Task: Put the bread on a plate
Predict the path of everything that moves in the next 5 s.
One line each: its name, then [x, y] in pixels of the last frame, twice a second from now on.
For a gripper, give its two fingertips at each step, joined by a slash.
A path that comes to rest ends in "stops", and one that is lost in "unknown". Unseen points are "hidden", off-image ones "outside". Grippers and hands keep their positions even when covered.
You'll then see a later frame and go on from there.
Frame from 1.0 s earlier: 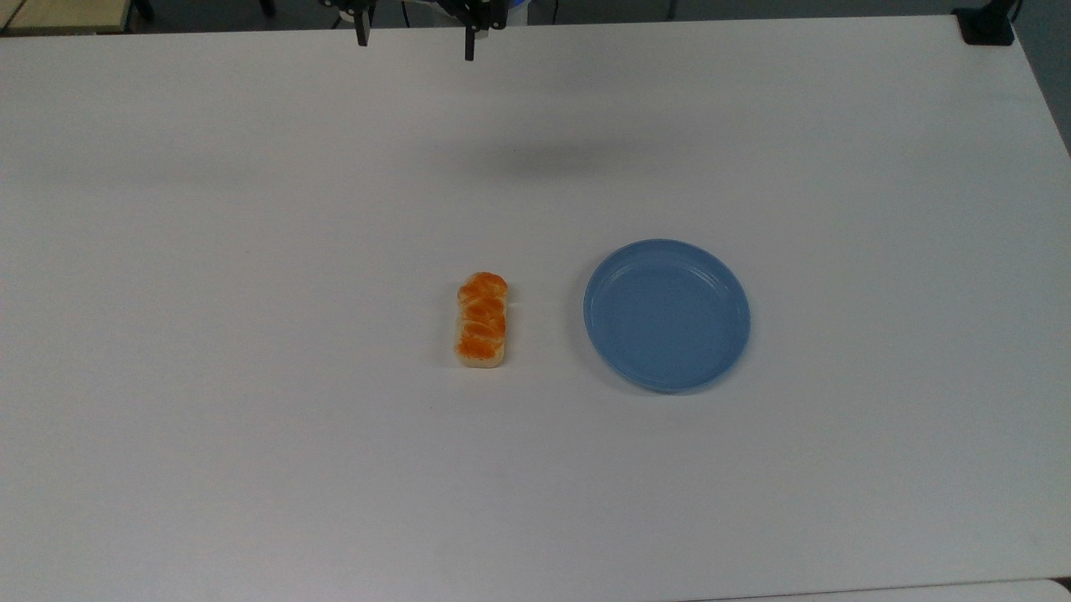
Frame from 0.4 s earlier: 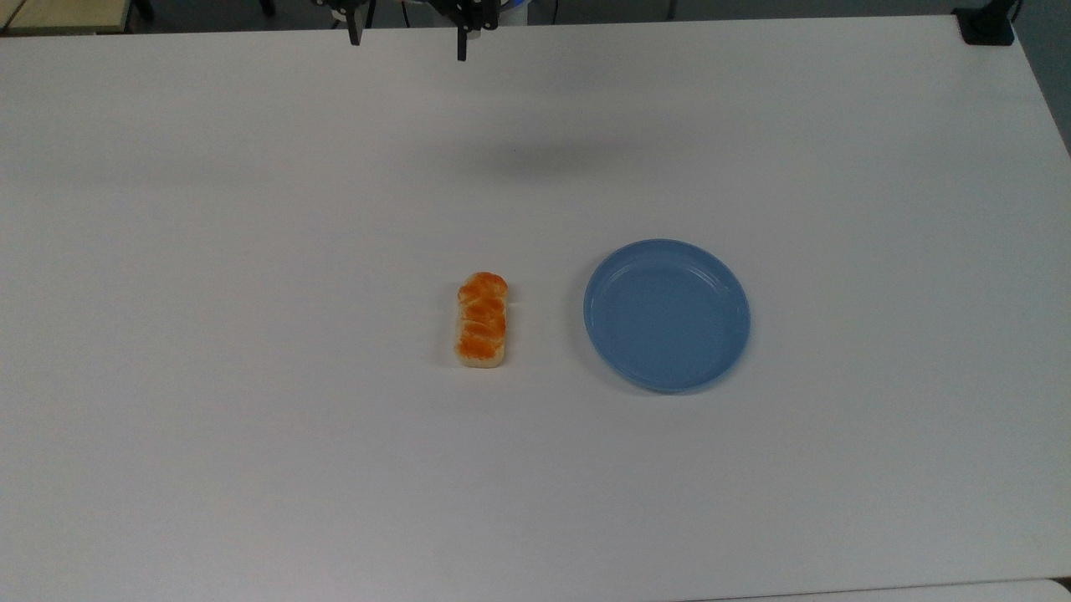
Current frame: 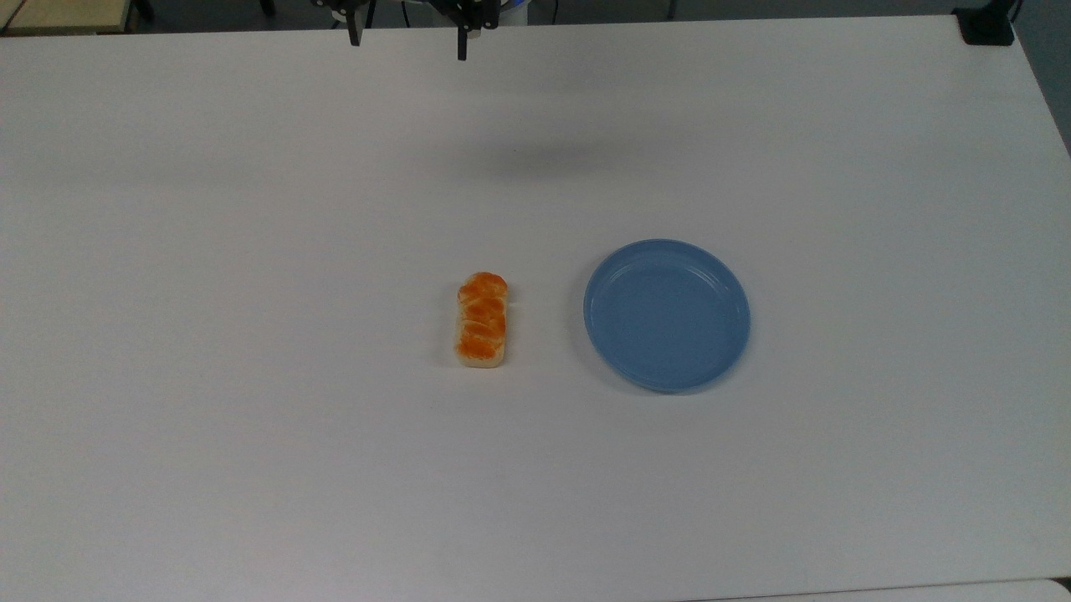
golden bread loaf: [482, 319] [482, 319] [482, 319] [482, 319] [482, 319] [482, 319] [492, 321] [577, 295] [645, 295] [660, 308] [659, 311]
black two-finger gripper: [355, 45]/[462, 60] [334, 53]/[443, 65] [326, 157]/[427, 170] [402, 263]/[491, 271] [441, 304]/[520, 311] [449, 322]/[517, 329] [467, 326]/[517, 332] [552, 305]/[600, 307] [619, 305]/[668, 309] [626, 313]/[697, 320] [573, 260]/[660, 267]

